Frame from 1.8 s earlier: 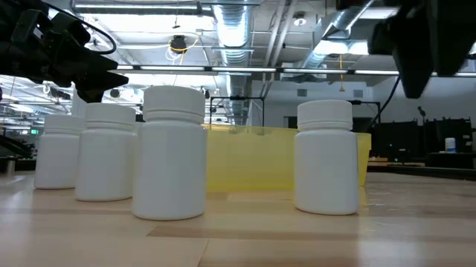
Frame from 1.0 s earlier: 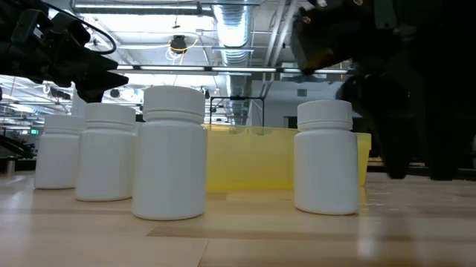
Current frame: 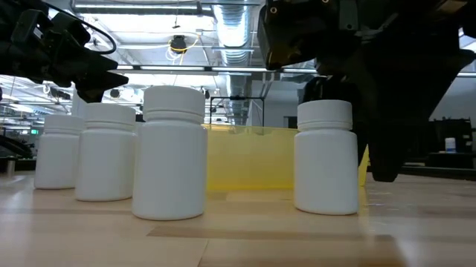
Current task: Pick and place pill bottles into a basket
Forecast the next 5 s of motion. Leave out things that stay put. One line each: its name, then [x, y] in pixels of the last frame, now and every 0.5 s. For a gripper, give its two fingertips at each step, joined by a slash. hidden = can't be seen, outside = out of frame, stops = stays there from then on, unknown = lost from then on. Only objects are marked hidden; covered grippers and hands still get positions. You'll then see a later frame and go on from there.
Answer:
white pill bottle: [326, 157] [326, 157] [326, 157] [326, 157] [325, 157] [314, 131] [274, 34] [237, 44] [245, 90] [251, 125] [251, 140]
robot's right gripper: [380, 193]/[347, 189] [377, 192]/[340, 188] [368, 190]/[331, 187] [346, 183]/[311, 183] [332, 181]/[302, 181] [329, 167]/[306, 173] [263, 9]/[251, 36] [237, 61]/[235, 72] [239, 107]/[236, 115] [249, 155]/[247, 157] [248, 162]/[245, 163]

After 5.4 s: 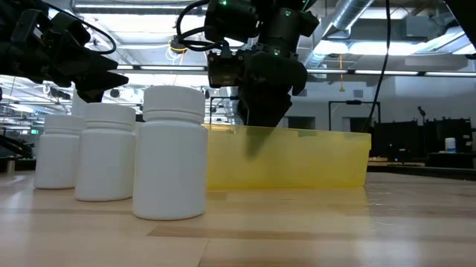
robot's right gripper: [246, 161]/[243, 163] [238, 158]/[235, 160] [216, 138]/[213, 142] outside/[214, 24] outside outside [404, 17]/[379, 42] [429, 55]/[397, 74] [411, 72]/[387, 87] [405, 86]/[385, 101] [405, 86]/[385, 101]

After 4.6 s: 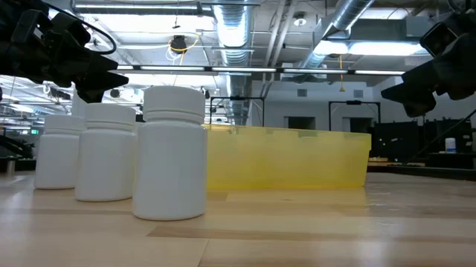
robot's left gripper: [128, 81]/[118, 69] [128, 81]/[118, 69] [128, 81]/[118, 69] [130, 82]/[123, 71] [118, 47]/[103, 29] [116, 28]/[104, 12] [145, 46]/[138, 35] [142, 61]/[132, 46] [125, 99]/[107, 87] [126, 111]/[107, 101] [129, 117]/[106, 107]

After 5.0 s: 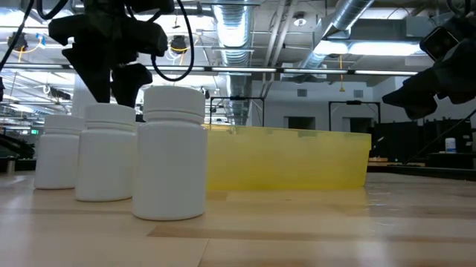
white pill bottle: hidden hidden hidden hidden hidden hidden [149, 81] [160, 86] [178, 94] [196, 102] [198, 108]
robot's left gripper: [129, 117]/[106, 107] [120, 131]/[97, 123] [119, 143]/[93, 136] [119, 151]/[91, 143] [117, 151]/[96, 146] [111, 145]/[98, 141] [138, 100]/[127, 96] [173, 84]/[165, 79] [205, 87]/[198, 83] [206, 100]/[200, 95] [200, 108]/[195, 103]

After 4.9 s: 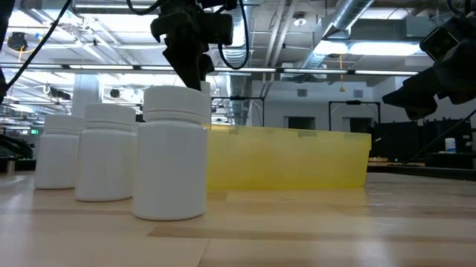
white pill bottle: [199, 106] [195, 113] [195, 116] hidden hidden hidden hidden hidden hidden hidden hidden
robot's left gripper: [203, 103]/[198, 98] [200, 112]/[195, 107] [200, 113]/[195, 109] [196, 120]/[191, 117] [196, 126]/[191, 121] [198, 132]/[193, 128] [196, 136]/[191, 133] [197, 140]/[192, 137] stops

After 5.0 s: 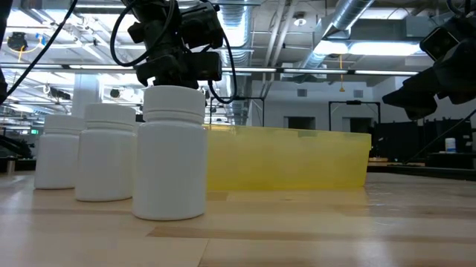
robot's left gripper: [197, 140]/[190, 136] [197, 140]/[190, 136] [198, 141]/[191, 138] [200, 145]/[193, 142] [200, 145]/[193, 141] [200, 145]/[192, 141] [203, 145]/[190, 140] [206, 142]/[191, 137] [197, 114]/[179, 109] [112, 81]/[79, 61] [83, 95]/[40, 77]

